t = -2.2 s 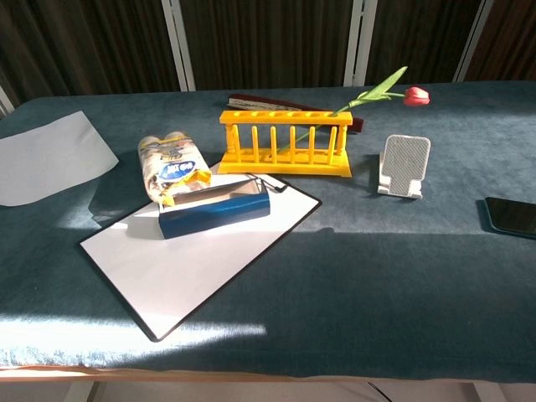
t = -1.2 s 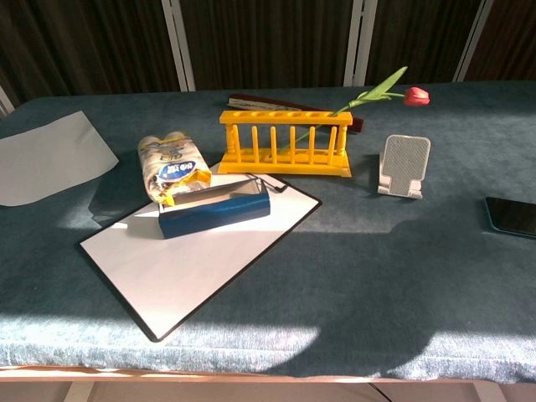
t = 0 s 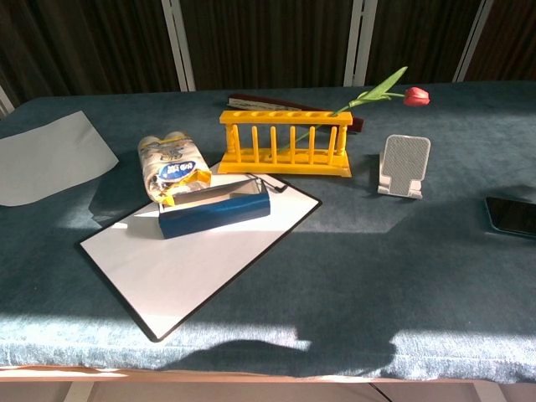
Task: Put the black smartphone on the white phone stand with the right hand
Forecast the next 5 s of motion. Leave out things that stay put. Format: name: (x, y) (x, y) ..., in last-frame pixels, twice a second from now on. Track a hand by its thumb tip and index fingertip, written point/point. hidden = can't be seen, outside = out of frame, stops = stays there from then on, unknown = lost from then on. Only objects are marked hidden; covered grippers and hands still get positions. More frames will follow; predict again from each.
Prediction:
black smartphone: (533, 219) (533, 219) (533, 219) (533, 219) (533, 219) (534, 220) (534, 221) (533, 221) (529, 204) (511, 127) (442, 93)
right robot hand: outside outside (534, 240)/(531, 203) (534, 240)/(530, 203) (534, 240)/(532, 203) (534, 241)/(533, 203) (534, 242)/(533, 203) (534, 242)/(531, 204) (534, 228)/(527, 187) (533, 152)/(504, 101) (457, 119)/(404, 103)

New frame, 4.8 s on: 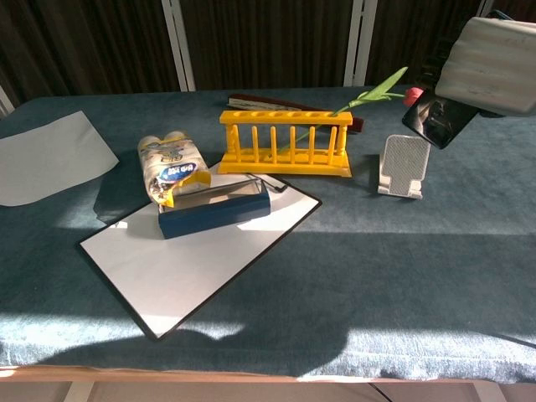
black smartphone: (457, 81) (420, 111) (430, 115) (432, 124) (422, 127) (420, 137) (420, 138) (425, 135) (422, 137) (414, 137) (409, 139)
right robot hand: (472, 109)/(420, 85) (434, 134)/(379, 128) (446, 137)/(390, 133) (448, 147)/(394, 142) (438, 150)/(384, 145) (435, 156)/(381, 151) (436, 157)/(379, 151) (439, 155)/(373, 147) (437, 156)/(355, 151) (432, 155)/(353, 149) (431, 155)/(355, 149)

